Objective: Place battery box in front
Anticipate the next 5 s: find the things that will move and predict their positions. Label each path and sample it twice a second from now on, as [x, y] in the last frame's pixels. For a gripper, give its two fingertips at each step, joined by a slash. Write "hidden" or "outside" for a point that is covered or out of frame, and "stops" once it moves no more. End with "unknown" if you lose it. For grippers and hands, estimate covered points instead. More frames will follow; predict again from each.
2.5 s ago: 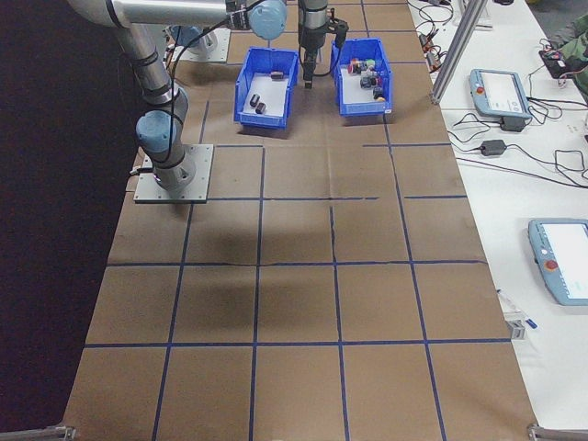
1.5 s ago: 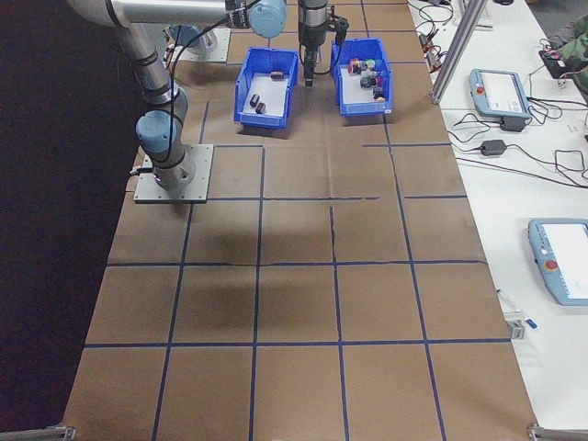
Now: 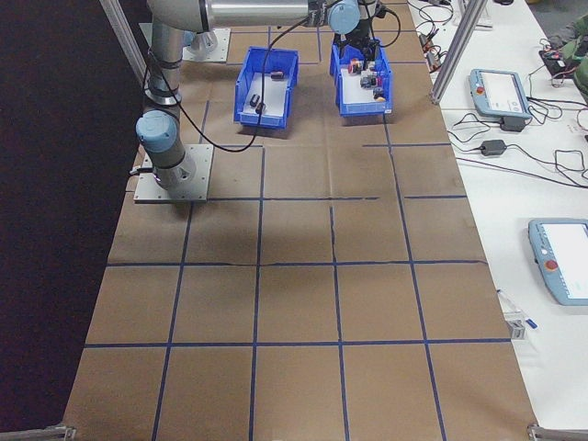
blue bin with black batteries: [266, 88] [266, 88] [266, 88] [266, 88] [266, 88] [266, 88] [279, 76] [295, 60] [316, 54] [345, 63] [374, 72]
blue bin with colored push buttons: [362, 78] [362, 78] [362, 78] [362, 77] [364, 75] [365, 73] [377, 91] [392, 114] [392, 132] [367, 141] [342, 150]
right gripper: [367, 65]/[343, 56] [361, 64]/[336, 58] [356, 62]/[329, 59] [351, 60]/[326, 60] [349, 60]/[333, 60] [346, 59]/[340, 59] [357, 75]/[352, 75] [370, 96]/[365, 96] [369, 112]/[364, 112] [341, 121]/[337, 121] [314, 131]/[309, 131]
left gripper: outside outside outside [234, 65]/[254, 67] [238, 70]/[251, 70] [243, 74]/[249, 74] [256, 61]/[261, 61] [271, 45]/[276, 45] [291, 39]/[296, 39] [318, 50]/[323, 50] [346, 61]/[350, 61]

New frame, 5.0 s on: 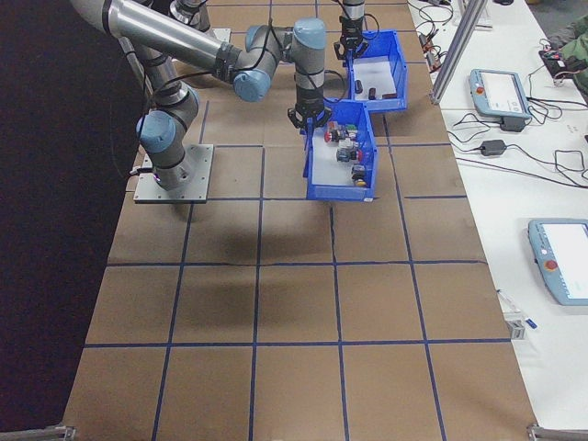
blue bin with black batteries: [377, 73] [377, 80] [377, 87] [375, 89] stops
blue bin with colored push buttons: [340, 151] [336, 149] [332, 148] [330, 148] [325, 148] [307, 140] [296, 126] [290, 107] [286, 100] [283, 100] [280, 100]
right gripper: [311, 131]/[307, 131] [307, 130]/[303, 130] [303, 130]/[298, 130] [302, 130]/[297, 130] [298, 129]/[293, 129] [282, 121]/[277, 121] [272, 107]/[267, 107] [266, 91]/[261, 91] [263, 84]/[257, 84] [261, 84]/[255, 84] [262, 81]/[252, 82]
left gripper: [348, 62]/[353, 62] [349, 70]/[353, 70] [349, 76]/[354, 76] [342, 67]/[358, 67] [336, 61]/[362, 61] outside outside outside outside outside outside

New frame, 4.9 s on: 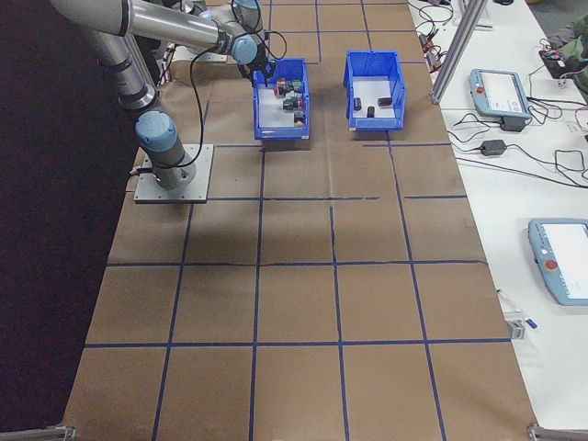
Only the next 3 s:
right gripper: [260, 84]/[253, 84] [273, 72]/[248, 73] [289, 74]/[269, 70] [305, 78]/[293, 69] [319, 81]/[313, 69] [321, 83]/[318, 71] [322, 85]/[322, 74]

